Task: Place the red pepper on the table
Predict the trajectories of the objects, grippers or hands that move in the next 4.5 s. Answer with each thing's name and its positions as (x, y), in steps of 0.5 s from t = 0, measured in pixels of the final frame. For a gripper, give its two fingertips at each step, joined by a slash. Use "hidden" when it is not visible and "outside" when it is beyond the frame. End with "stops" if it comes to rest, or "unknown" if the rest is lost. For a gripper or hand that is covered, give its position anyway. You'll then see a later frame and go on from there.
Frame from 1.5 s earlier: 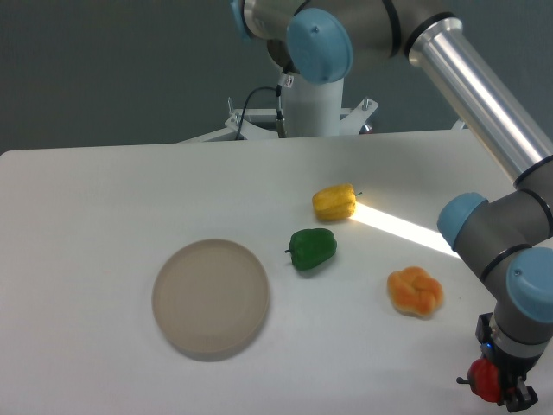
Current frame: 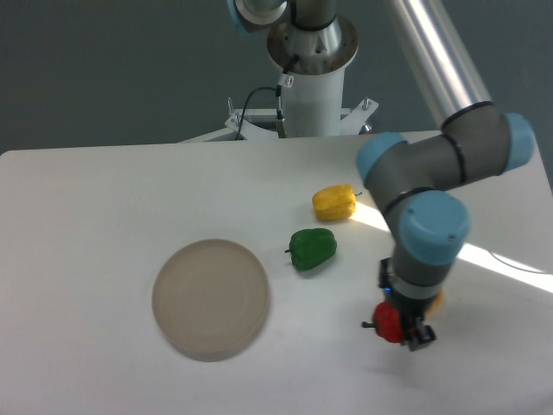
red pepper: (394, 322) (353, 331) (335, 342) (331, 346) stops
gripper: (400, 334)/(387, 305) (360, 343)/(345, 316) (341, 359)/(327, 333) (340, 359)/(326, 332) (338, 359)/(325, 332) (340, 359)/(326, 332) (342, 362)/(325, 329) (353, 365)/(330, 322) (447, 355)/(425, 307) (492, 365)/(469, 315)

